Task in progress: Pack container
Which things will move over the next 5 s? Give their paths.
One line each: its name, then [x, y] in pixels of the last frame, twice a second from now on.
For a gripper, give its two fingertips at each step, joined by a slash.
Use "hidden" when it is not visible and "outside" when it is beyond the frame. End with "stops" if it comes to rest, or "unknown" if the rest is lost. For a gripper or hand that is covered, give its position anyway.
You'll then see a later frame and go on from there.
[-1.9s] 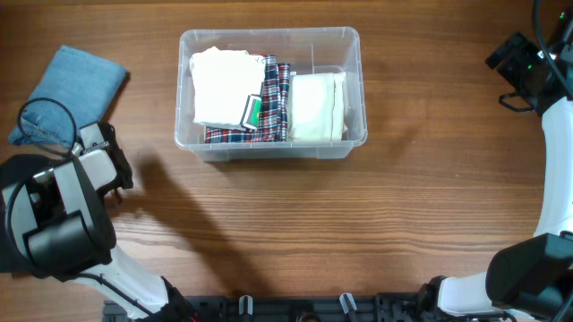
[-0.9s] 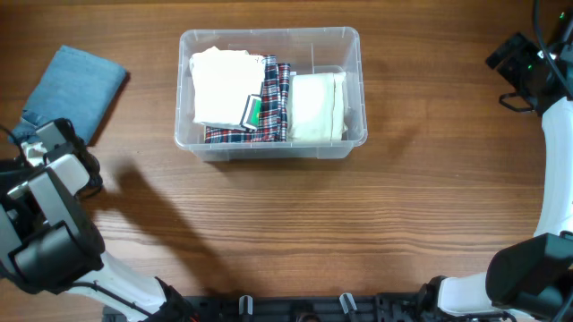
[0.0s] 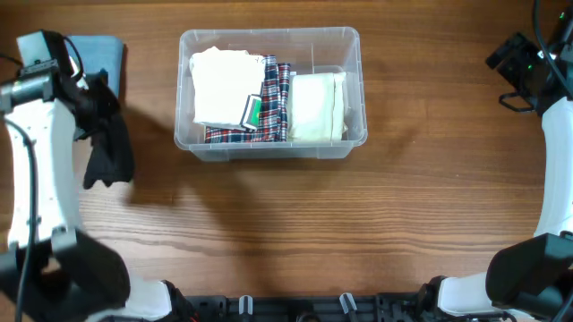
black garment: [107, 132] [183, 77] [251, 74] [298, 74] [314, 79] [324, 82] [322, 82] [321, 82] [318, 82] stops
robot's left gripper: [106, 118]/[108, 117] [198, 73]/[200, 72] [274, 68]/[276, 67] [301, 69]/[312, 67] [311, 43]/[339, 42] [328, 72]/[328, 72] [313, 98]/[313, 98] [324, 47]/[326, 48] [322, 70]/[323, 71] [317, 77]/[319, 77] [278, 94]/[288, 97]

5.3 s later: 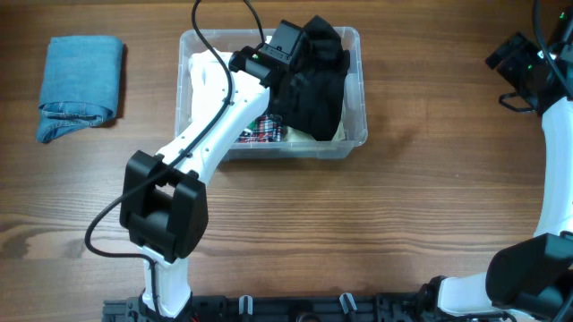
folded blue jeans: [81, 86] [81, 86] [81, 86] [81, 86] [81, 86] [81, 86] [81, 86] [81, 86] [71, 90] [62, 98] [108, 96]
robot's left gripper: [270, 102]/[279, 103] [324, 128]/[333, 132] [298, 66]/[314, 69] [281, 58]/[295, 61] [277, 61]/[294, 64] [263, 79]/[306, 87] [89, 41]/[144, 36] [93, 64]/[136, 62] [74, 74]/[114, 77] [78, 88]/[81, 88] [112, 61]/[114, 60]

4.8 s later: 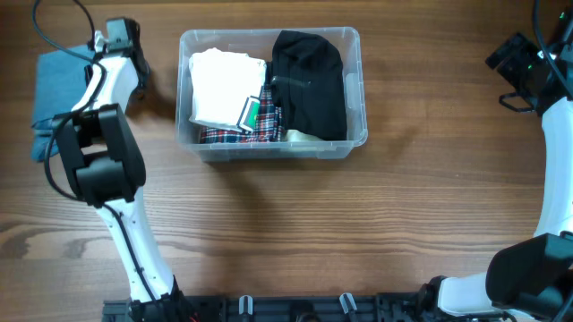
folded blue jeans: [70, 101] [164, 88] [258, 75] [334, 64] [320, 74] [310, 77] [305, 81] stops
robot's left gripper: [91, 88]/[93, 88] [131, 48]/[134, 48] [273, 35]/[275, 35] [320, 52]/[322, 51] [309, 69]/[310, 68] [274, 66]/[293, 49] [285, 56]/[316, 63] [277, 72]/[307, 78] [263, 89]/[296, 87] [227, 88]/[246, 86] [236, 93]/[268, 94]

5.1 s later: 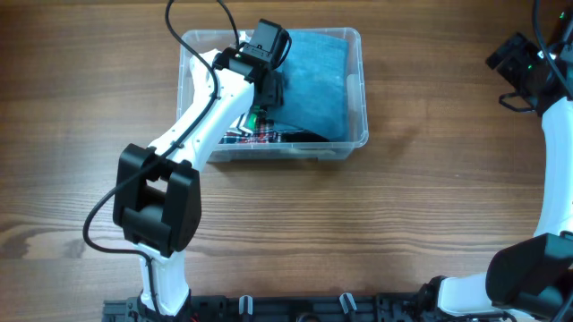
robot's left gripper: [232, 93]/[268, 95] [231, 85]/[273, 89] [274, 74]/[288, 75] [287, 93]/[296, 93] [250, 78]/[300, 83] [169, 57]/[228, 54] [146, 141]/[197, 144] [157, 168]/[202, 169] [153, 172]/[198, 170] stops
robot's right gripper: [501, 53]/[540, 86] [501, 53]/[540, 86] [501, 53]/[540, 86] [501, 53]/[540, 86] [501, 53]/[540, 86] [501, 53]/[540, 86] [500, 53]/[539, 87] [501, 53]/[540, 86] [501, 53]/[540, 86] [501, 53]/[540, 86] [482, 49]/[537, 75]

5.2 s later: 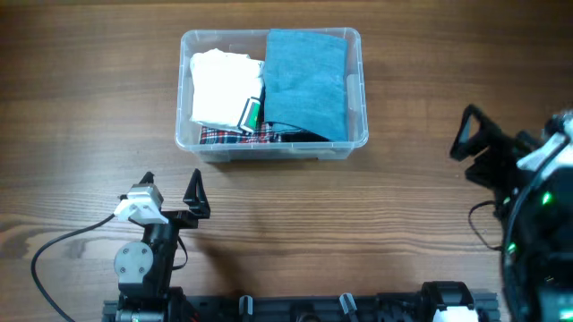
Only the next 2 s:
robot's right gripper: [465, 107]/[517, 129] [415, 153]/[462, 150] [392, 169]/[441, 159] stops

